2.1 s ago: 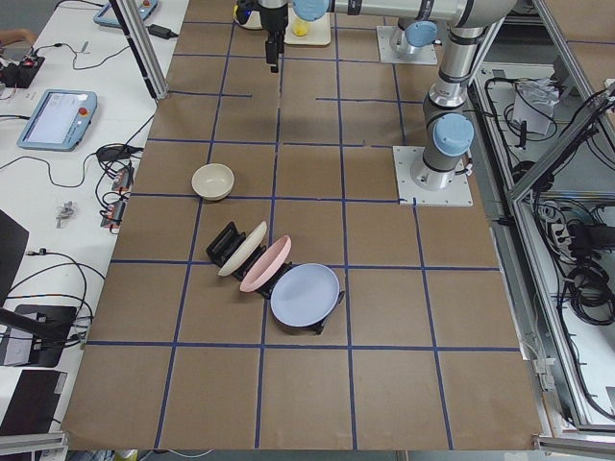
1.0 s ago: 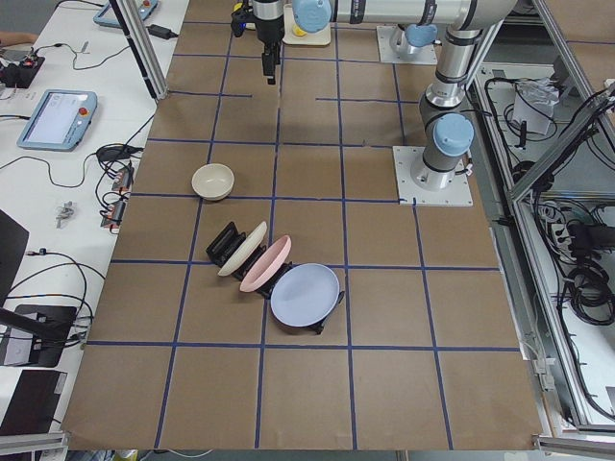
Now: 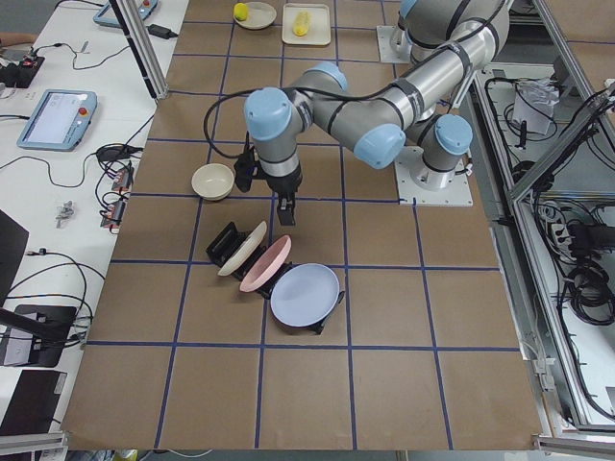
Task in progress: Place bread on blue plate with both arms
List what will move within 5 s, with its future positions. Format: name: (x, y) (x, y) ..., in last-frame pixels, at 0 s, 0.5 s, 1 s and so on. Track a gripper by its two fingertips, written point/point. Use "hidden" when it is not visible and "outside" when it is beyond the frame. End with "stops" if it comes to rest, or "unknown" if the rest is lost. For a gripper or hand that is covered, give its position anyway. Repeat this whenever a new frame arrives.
blue plate: (305, 295) (305, 295) (305, 295) (305, 295) (305, 295) (305, 295) (305, 295) (305, 295) (308, 287) (311, 278) (325, 234)
yellow bread: (301, 24) (301, 24) (301, 24) (301, 24) (301, 24) (300, 21) (295, 10) (289, 1) hidden hidden hidden
robot's left gripper: (292, 225)/(294, 195) (299, 313)/(303, 277) (290, 328)/(296, 294) (288, 330)/(294, 298) (289, 335)/(295, 304) (293, 329)/(295, 315) (293, 325)/(295, 318) (291, 325)/(292, 323) (291, 323)/(292, 322) (301, 311)/(301, 310) (320, 275)/(321, 274)
robot's right gripper: outside outside (313, 8)/(297, 1) (305, 18)/(288, 11) (306, 27)/(290, 21) (302, 24)/(296, 21) outside outside outside outside outside

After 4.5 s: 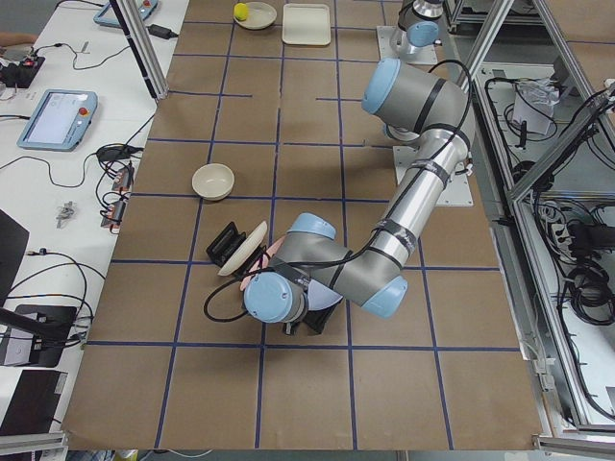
blue plate: (311, 278) (326, 231) (339, 186) (310, 148) (286, 114) (277, 95) stops
yellow bread: hidden hidden hidden hidden hidden (297, 0) (292, 22) (287, 47) (283, 72) (278, 97) (278, 99)
robot's left gripper: (302, 309)/(302, 308) (322, 272)/(322, 270) (322, 215)/(322, 214) (300, 170)/(300, 169) (287, 126)/(287, 125) (276, 104)/(276, 103) (270, 107)/(270, 106) (265, 114)/(266, 96) (275, 105)/(278, 87) (285, 81)/(291, 64) (280, 77)/(288, 59)
robot's right gripper: outside outside outside outside outside outside (291, 23)/(290, 22) (278, 50)/(277, 48) (272, 64)/(270, 60) (271, 61)/(265, 49) (274, 22)/(266, 8)

